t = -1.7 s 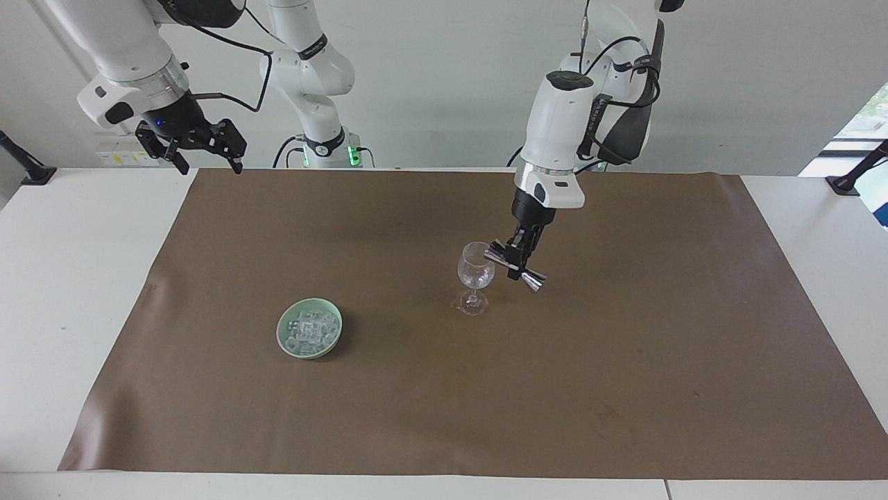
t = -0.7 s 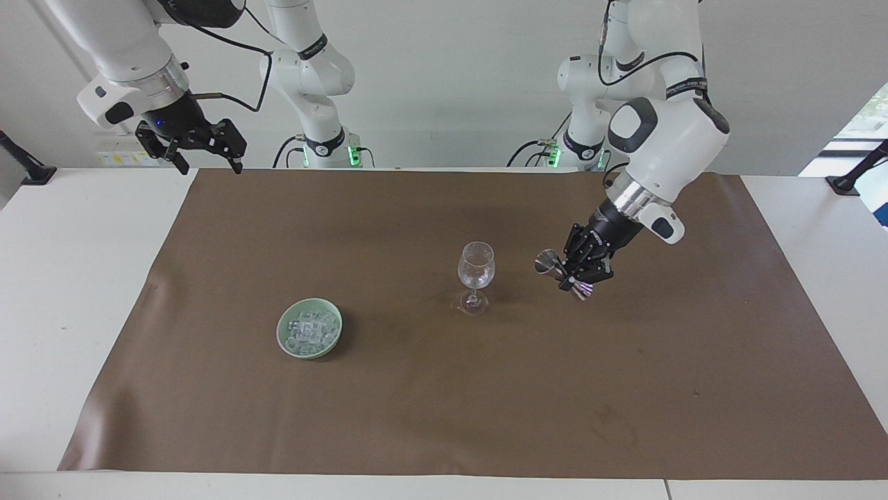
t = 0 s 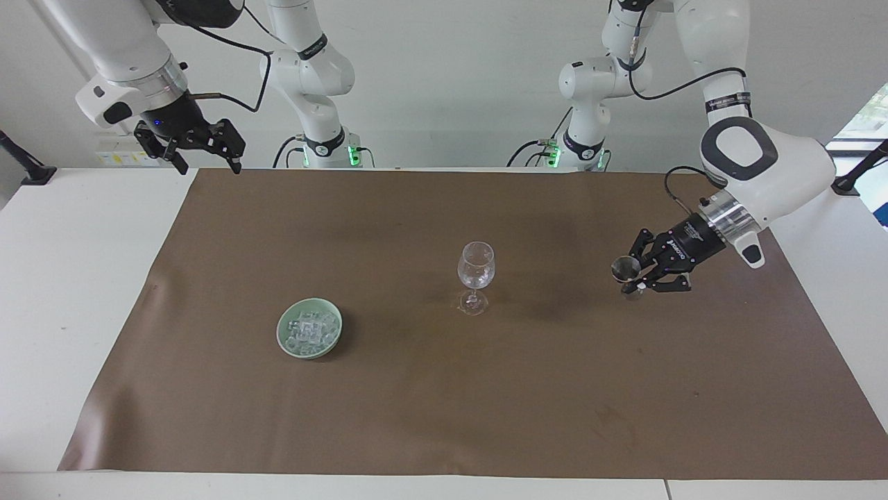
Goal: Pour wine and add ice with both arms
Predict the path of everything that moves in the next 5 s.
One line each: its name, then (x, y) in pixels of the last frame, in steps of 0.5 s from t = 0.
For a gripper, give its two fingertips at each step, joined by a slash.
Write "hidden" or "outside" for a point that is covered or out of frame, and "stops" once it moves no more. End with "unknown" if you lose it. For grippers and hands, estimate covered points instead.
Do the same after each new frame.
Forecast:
metal jigger: (629, 278) (649, 285) (657, 291) (657, 296) stops
robot's left gripper: (626, 291)/(620, 282) (652, 301)/(646, 293) (653, 302)/(646, 295) (656, 311)/(650, 303) (651, 310)/(645, 303) (649, 308)/(643, 301) (649, 308)/(643, 301) (647, 308)/(641, 301) (646, 309)/(640, 302) (651, 313)/(638, 298) (661, 318)/(637, 289)
robot's right gripper: (186, 170)/(236, 170) (185, 170)/(235, 170) (213, 206)/(260, 209) (262, 283)/(303, 287) (266, 300)/(306, 304) (285, 319)/(323, 322) (289, 321)/(320, 324) (292, 323)/(318, 325) (296, 324)/(315, 326) stops

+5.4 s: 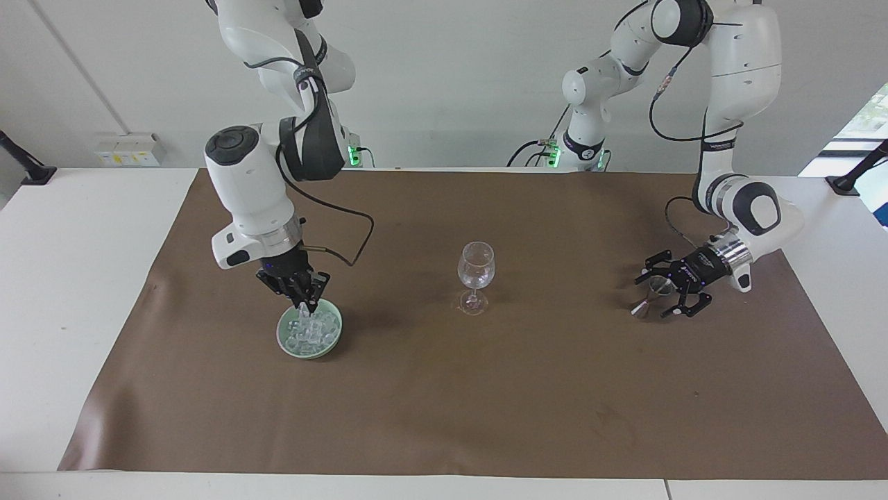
clear ice cube: (304, 308) (349, 294) (406, 268) (451, 240) (470, 239) (483, 239) (478, 245) stops
robot's left gripper: (664, 316)/(639, 286) (683, 311)/(661, 281) (718, 295)/(700, 268) (735, 279)/(735, 258) (743, 252)/(758, 237) (719, 240)/(752, 233) (677, 212)/(722, 211) (674, 200)/(722, 201) (673, 178)/(721, 179) stops
robot's right gripper: (300, 308)/(311, 310) (345, 290)/(356, 292) (404, 264)/(415, 265) (448, 239)/(460, 238) (464, 235)/(476, 234) (483, 238)/(494, 237) (476, 244)/(488, 244) stops

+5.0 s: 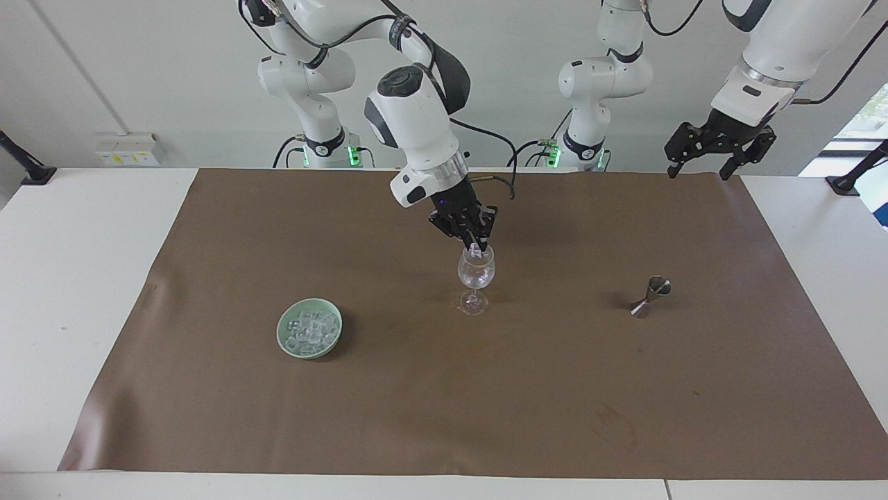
clear ice cube: (476, 250) (476, 250) (476, 275) stops
robot's right gripper: (472, 248)/(483, 249) (472, 248)/(483, 249) (470, 248)/(486, 248) (466, 248)/(484, 249) (409, 233)/(430, 233) (270, 192)/(302, 188) (233, 193)/(282, 187) (173, 187)/(223, 183) (162, 177)/(215, 177) (160, 174)/(213, 174) (167, 176)/(219, 174)

